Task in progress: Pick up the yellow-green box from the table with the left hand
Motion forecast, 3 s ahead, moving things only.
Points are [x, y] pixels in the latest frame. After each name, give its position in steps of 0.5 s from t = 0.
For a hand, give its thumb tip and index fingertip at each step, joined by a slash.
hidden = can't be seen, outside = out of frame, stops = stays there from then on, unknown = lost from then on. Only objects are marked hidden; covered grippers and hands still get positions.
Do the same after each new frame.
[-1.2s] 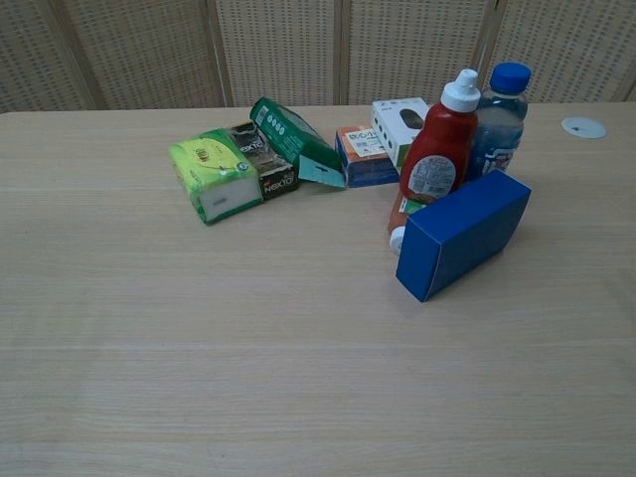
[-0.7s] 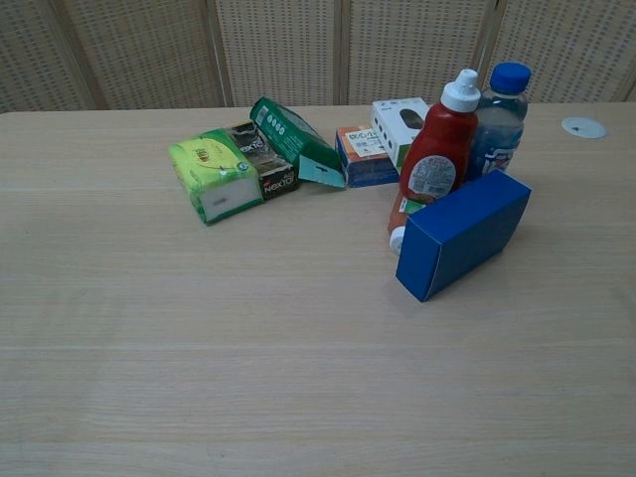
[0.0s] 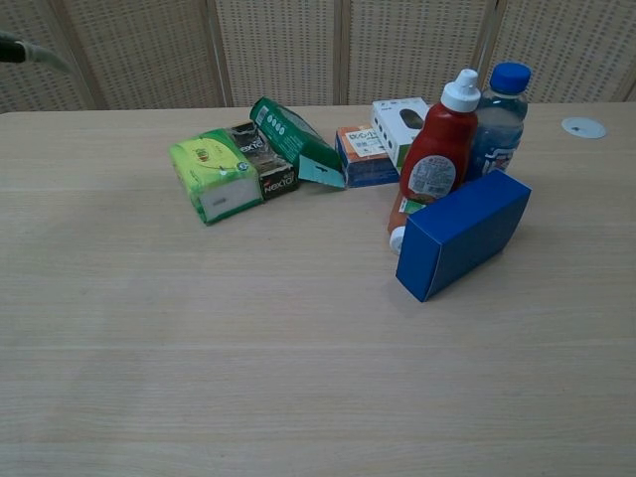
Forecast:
yellow-green tissue pack: [215, 176] [215, 176] [215, 176] [219, 178] [217, 176] [187, 121] [155, 48]
left robot hand: [0, 145]/[72, 72] [102, 172]/[172, 102] [160, 188]/[223, 129] [195, 198]/[248, 144] [204, 195]/[246, 143] [170, 136]/[214, 83] [129, 66]/[177, 0]

